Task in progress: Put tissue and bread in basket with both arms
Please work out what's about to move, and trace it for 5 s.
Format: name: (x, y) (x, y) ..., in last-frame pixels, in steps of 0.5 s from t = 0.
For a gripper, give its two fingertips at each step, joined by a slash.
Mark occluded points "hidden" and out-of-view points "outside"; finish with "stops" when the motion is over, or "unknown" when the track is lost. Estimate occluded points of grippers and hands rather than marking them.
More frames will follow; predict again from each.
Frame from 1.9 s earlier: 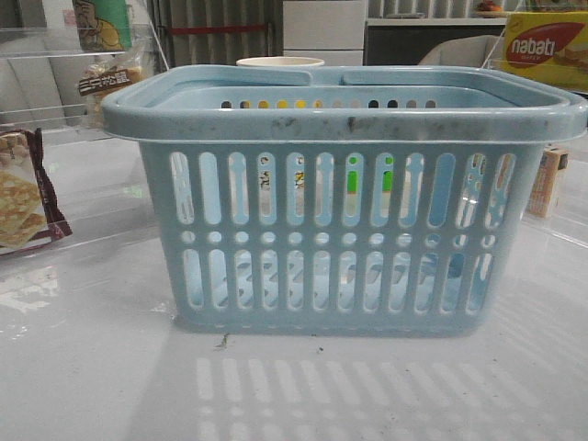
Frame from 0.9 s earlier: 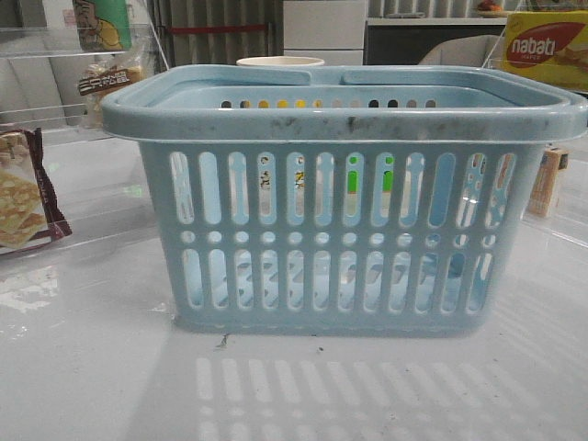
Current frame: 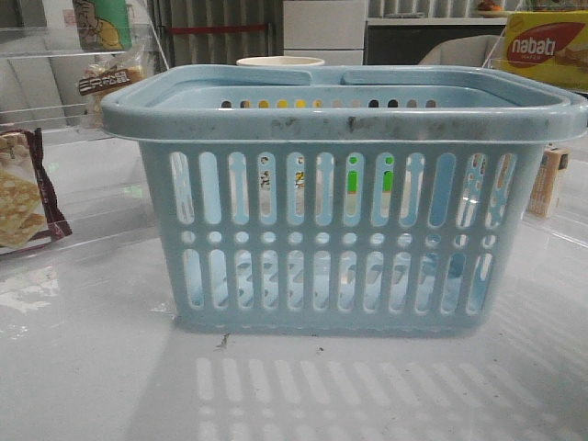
black tissue pack: hidden hidden hidden hidden hidden hidden hidden hidden (419, 266) (422, 271) (425, 277)

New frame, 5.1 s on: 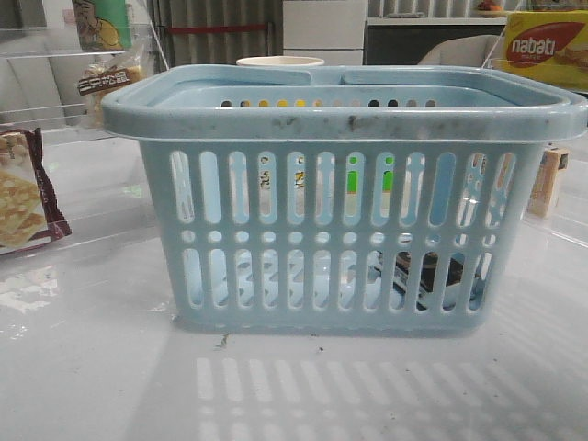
bread in clear wrapper: (115, 86) (115, 86) (115, 86) (112, 81) (110, 71) (186, 54) (261, 37) (270, 206) (270, 233) stops
left gripper: outside (0, 26)/(58, 34) (31, 47)/(97, 54) (71, 63)/(123, 54) (106, 66)/(129, 34) (178, 39)/(196, 20) (250, 11)/(262, 5) (239, 13)/(290, 21) outside outside outside

